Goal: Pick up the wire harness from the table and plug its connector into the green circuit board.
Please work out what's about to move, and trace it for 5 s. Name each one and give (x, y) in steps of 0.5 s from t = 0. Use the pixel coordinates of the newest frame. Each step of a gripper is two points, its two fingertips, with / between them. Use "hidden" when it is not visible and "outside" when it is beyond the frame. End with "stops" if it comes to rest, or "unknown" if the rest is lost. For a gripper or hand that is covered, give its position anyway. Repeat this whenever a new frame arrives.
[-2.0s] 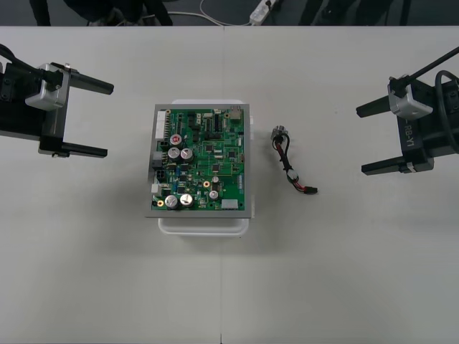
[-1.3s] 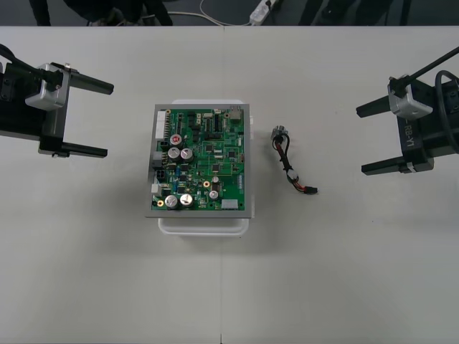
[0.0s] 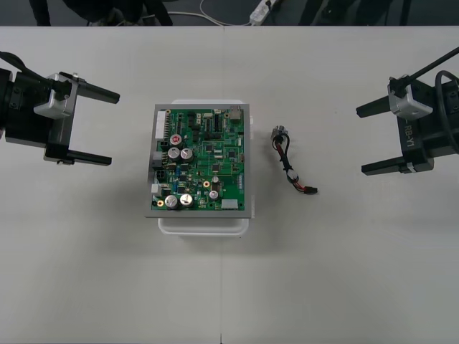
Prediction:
robot's left gripper: (107, 161)/(116, 107) (108, 161)/(116, 106) (105, 172)/(119, 118) (108, 155)/(122, 100) (119, 143)/(135, 87) (133, 134)/(147, 81) (176, 113)/(184, 61) (205, 101)/(211, 46) (223, 99)/(226, 43) (231, 109)/(235, 55) (234, 116)/(238, 62)
robot's right gripper: (362, 164)/(358, 114) (360, 171)/(355, 121) (359, 173)/(355, 125) (345, 187)/(344, 143) (334, 185)/(333, 142) (327, 193)/(325, 150) (323, 200)/(322, 157) (323, 204)/(321, 161) (320, 208)/(319, 167) (319, 209)/(320, 168) (317, 212)/(318, 171)

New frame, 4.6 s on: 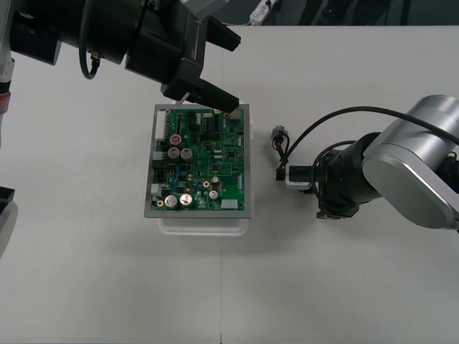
robot's left gripper: (231, 109)/(235, 55) (235, 118)/(240, 65) stops
robot's right gripper: (319, 210)/(320, 169) (317, 212)/(318, 172) (315, 213)/(317, 173) (312, 213)/(314, 173) (311, 214)/(313, 173) (311, 214)/(313, 174) (311, 213)/(313, 173) (311, 213)/(313, 174) (311, 210)/(313, 176) (312, 195)/(312, 191) (312, 195)/(312, 191)

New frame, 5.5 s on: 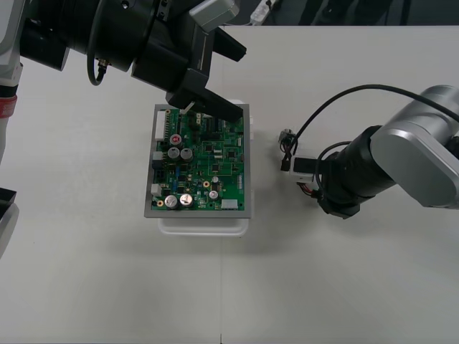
wire harness with connectors: (297, 164) (306, 147) (311, 139) (311, 137) (309, 137) (311, 133) (316, 142) (311, 152) (300, 165) (290, 151) (258, 170)
robot's left gripper: (235, 119)/(240, 65) (235, 119)/(240, 65) (234, 129)/(240, 77) (229, 130)/(237, 77) (209, 129)/(223, 75) (181, 112)/(198, 64) (139, 108)/(168, 55) (97, 95)/(137, 41) (72, 115)/(122, 55) (54, 121)/(110, 51) (36, 123)/(97, 53)
robot's right gripper: (321, 195)/(321, 191) (328, 175)/(329, 171) (336, 158)/(337, 153) (339, 161)/(338, 158) (335, 161)/(334, 159) (343, 155)/(340, 155) (356, 155)/(352, 158) (355, 168)/(350, 171) (350, 182)/(345, 186) (339, 166)/(333, 170) (305, 188)/(301, 193)

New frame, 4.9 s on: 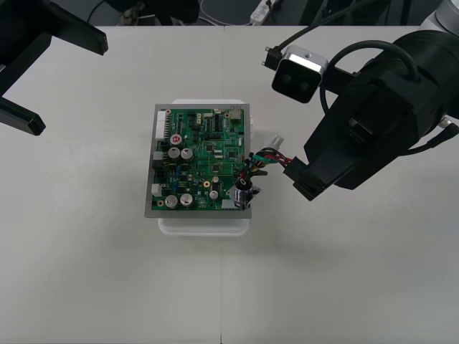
wire harness with connectors: (263, 171) (239, 166) (225, 171) (214, 179) (206, 185) (203, 188) (201, 191) stops
robot's left gripper: (39, 124)/(99, 54) (32, 127)/(97, 55) (29, 126)/(96, 53) (27, 125)/(95, 51) (26, 124)/(95, 51) (25, 123)/(94, 50) (24, 123)/(94, 49) (24, 129)/(97, 53) (38, 169)/(117, 93) (50, 186)/(134, 106) (59, 211)/(149, 132)
robot's right gripper: (311, 184)/(306, 188) (281, 182)/(277, 186) (263, 182)/(260, 187) (252, 195)/(249, 200) (246, 204)/(244, 208) (241, 211)/(239, 214) stops

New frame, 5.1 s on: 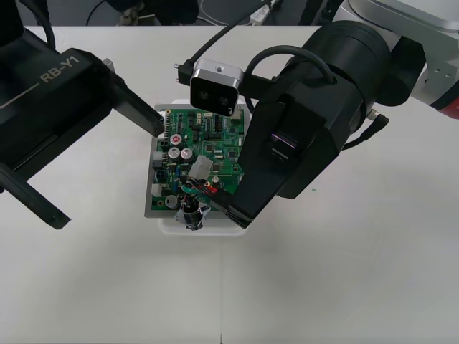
wire harness with connectors: (200, 193) (200, 193) (200, 193) (200, 193) (200, 193) (200, 193) (200, 193) (199, 196) (196, 204) stops
robot's left gripper: (61, 219)/(151, 139) (76, 231)/(166, 150) (118, 227)/(197, 143) (144, 228)/(216, 144) (153, 236)/(225, 151) (158, 240)/(230, 155) (159, 246)/(232, 160) (176, 228)/(221, 174) (203, 200)/(203, 200) stops
robot's right gripper: (240, 214)/(238, 218) (241, 215)/(239, 219) (241, 216)/(239, 219) (241, 216)/(239, 219) (241, 216)/(239, 219) (241, 216)/(239, 220) (241, 217)/(239, 220) (241, 217)/(239, 220) (241, 217)/(239, 221) (241, 217)/(239, 221) (248, 207)/(234, 228)

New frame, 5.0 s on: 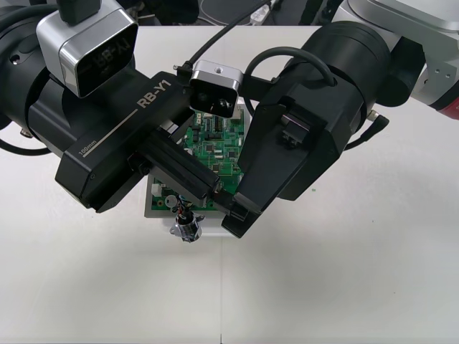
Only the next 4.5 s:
wire harness with connectors: (196, 205) (197, 205) (197, 204) (195, 199) (181, 192) (153, 209) (131, 196) (122, 184) (118, 182) (115, 182)
robot's left gripper: (203, 200)/(204, 199) (204, 200)/(205, 199) (204, 199)/(205, 199) (200, 187)/(201, 186) (177, 175)/(178, 174) (142, 192)/(143, 191) (110, 177)/(111, 176) (107, 159)/(107, 158) (103, 146)/(103, 146) (101, 156)/(101, 156)
robot's right gripper: (248, 207)/(234, 228) (250, 204)/(233, 230) (258, 208)/(225, 228) (257, 205)/(225, 226) (258, 201)/(224, 225) (250, 170)/(223, 203) (264, 143)/(239, 180) (297, 134)/(271, 169) (323, 138)/(288, 166) (324, 150)/(294, 156)

